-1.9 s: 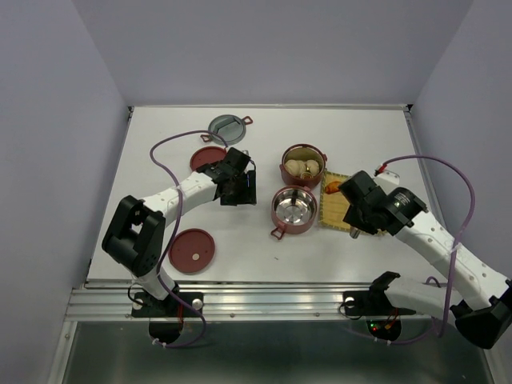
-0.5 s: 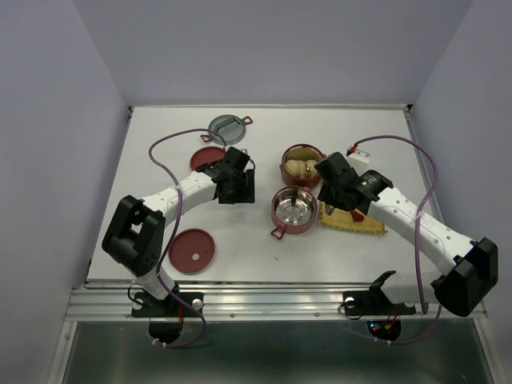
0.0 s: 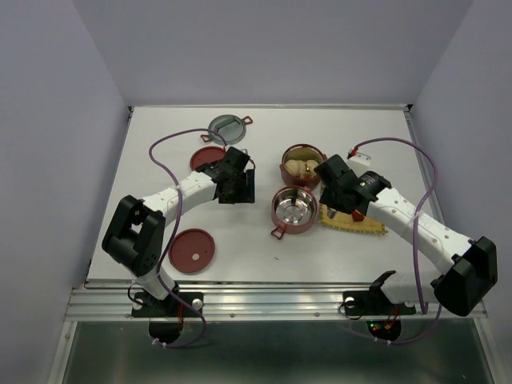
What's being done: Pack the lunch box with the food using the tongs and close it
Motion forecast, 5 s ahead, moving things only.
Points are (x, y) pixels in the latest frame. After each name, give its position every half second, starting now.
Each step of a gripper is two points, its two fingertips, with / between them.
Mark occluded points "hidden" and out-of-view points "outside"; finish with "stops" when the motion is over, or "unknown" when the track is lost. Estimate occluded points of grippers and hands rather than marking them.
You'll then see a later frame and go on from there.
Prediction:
metal tongs: (334, 200) (337, 203) (338, 210) (338, 209) (342, 203) (347, 202) (348, 196) (347, 195) (344, 196) (337, 201) (334, 214)
orange chicken wing: hidden hidden hidden hidden (339, 189) (342, 187) (341, 181) (335, 180) (327, 181) (313, 187) (309, 203)
robot's left gripper: (235, 202)/(253, 201) (235, 202)/(252, 202) (235, 202)/(253, 202) (235, 202)/(253, 202) (235, 202)/(252, 201) (232, 192)/(249, 191) (232, 189)/(249, 189) (245, 198)/(262, 198) (256, 208)/(272, 208) (260, 206)/(276, 205) (260, 206)/(276, 205)
robot's right gripper: (328, 199)/(340, 203) (333, 205)/(344, 209) (334, 213)/(346, 217) (336, 212)/(344, 215) (338, 203)/(346, 206) (344, 203)/(352, 206) (347, 196)/(355, 199) (344, 198)/(352, 200) (343, 198)/(352, 199) (339, 205)/(347, 204) (336, 217)/(344, 216)

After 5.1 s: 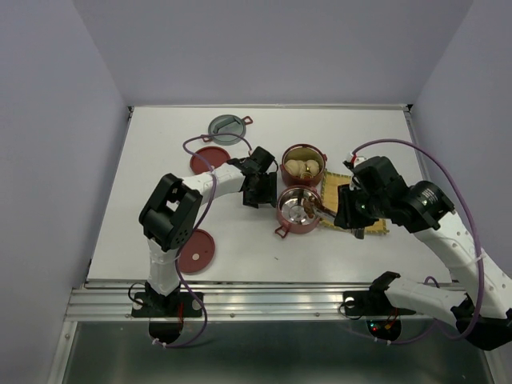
metal tongs: (334, 217) (330, 217) (326, 216) (322, 216) (344, 215) (358, 223) (360, 227) (353, 226) (351, 223) (350, 221) (350, 220)
orange chicken wing: (309, 207) (303, 209) (297, 211) (290, 214) stops
red sausage piece: hidden hidden hidden hidden hidden (355, 213) (352, 212) (345, 210) (341, 208) hidden hidden
robot's left gripper: (259, 206)/(275, 206) (257, 204)/(273, 204) (256, 203)/(273, 202) (256, 203)/(272, 202) (252, 199)/(268, 199) (249, 195)/(265, 195) stops
robot's right gripper: (336, 221)/(343, 220) (329, 224)/(337, 223) (323, 221)/(331, 219) (322, 219)/(332, 218) (352, 214)/(362, 216) (361, 224)/(371, 228) (362, 230)/(373, 235) (348, 226)/(357, 230) (345, 223)/(354, 227) (338, 223)/(346, 225) (345, 222)/(352, 223)

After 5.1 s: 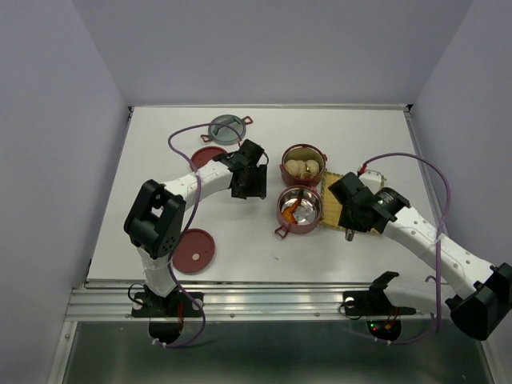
metal tongs: (350, 219) (353, 219) (357, 223) (355, 227) (352, 219) (351, 211) (352, 214) (352, 218) (350, 217) (344, 211) (339, 204)
red sausage piece: hidden hidden (350, 214) hidden hidden (341, 207) (340, 200) (341, 196) hidden hidden hidden
robot's right gripper: (346, 221)/(353, 223) (352, 213)/(362, 217) (352, 221)/(363, 226) (350, 227)/(360, 231) (348, 225)/(357, 228) (348, 211)/(356, 214) (348, 216)/(355, 219) (351, 221)/(358, 224) (350, 221)/(356, 224) (345, 211)/(352, 213) (339, 197)/(345, 199)

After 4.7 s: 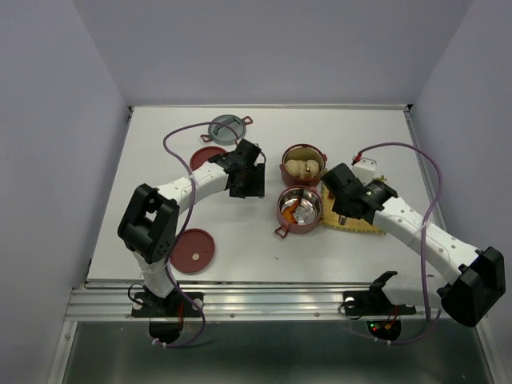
metal tongs: (342, 206) (336, 203) (338, 205) (345, 210) (350, 213) (350, 214) (349, 214) (348, 215) (346, 211) (342, 201) (338, 206)
red sausage piece: (333, 195) hidden hidden hidden (347, 201) (347, 201) hidden hidden hidden (326, 190) (318, 193)
robot's right gripper: (342, 204)/(348, 206) (333, 197)/(339, 199) (333, 207)/(339, 209) (346, 214)/(352, 216) (349, 213)/(356, 216) (349, 213)/(359, 217) (346, 213)/(356, 217) (345, 218)/(355, 221) (346, 208)/(354, 211) (342, 203)/(350, 205) (336, 206)/(343, 207)

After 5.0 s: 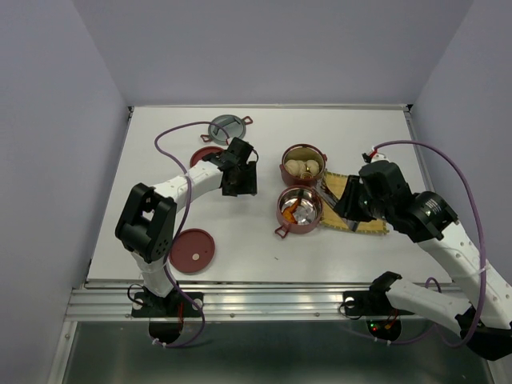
metal tongs: (338, 206) (325, 213) (325, 210) (325, 210) (331, 201) (348, 180) (371, 157) (363, 153) (355, 152) stops
red sausage piece: (318, 193) (302, 206) (301, 206) (299, 209) stops
robot's left gripper: (237, 194)/(254, 193) (237, 195)/(254, 194) (237, 195)/(254, 194) (237, 195)/(254, 194) (237, 195)/(253, 194) (237, 188)/(254, 187) (234, 179)/(251, 178) (230, 177)/(247, 176) (224, 177)/(241, 175) (206, 169)/(224, 165) (191, 164)/(201, 159)
robot's right gripper: (336, 206)/(343, 207) (325, 215)/(332, 215) (324, 213)/(332, 214) (324, 213)/(333, 214) (330, 205)/(338, 206) (344, 183)/(351, 186) (367, 157)/(374, 159) (353, 147)/(359, 149) (343, 148)/(362, 156) (347, 117)/(369, 128) (345, 134)/(368, 146)

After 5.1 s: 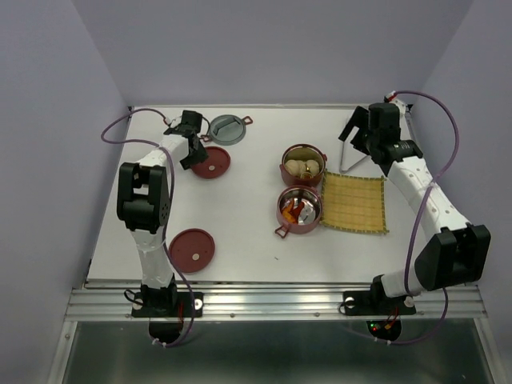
round dark red lid: (210, 162) (211, 162) (210, 158) (240, 148) (306, 142) (306, 150) (304, 153) (303, 158) stops
robot's left gripper: (191, 167)/(201, 161) (193, 169)/(196, 167) (190, 165)/(190, 165) (218, 148)/(218, 148) (283, 138)/(283, 138) (285, 151)/(285, 151) (283, 155)/(283, 155) (282, 160)/(282, 160) (285, 163)/(285, 163) (282, 163)/(287, 162) (281, 162)/(291, 159)
robot's right gripper: (345, 133)/(368, 145) (343, 139)/(366, 151) (340, 141)/(363, 153) (339, 142)/(362, 154) (343, 143)/(366, 156) (345, 143)/(368, 156) (343, 144)/(366, 157) (342, 145)/(365, 158) (341, 145)/(364, 158) (341, 145)/(364, 158) (339, 157)/(345, 160)

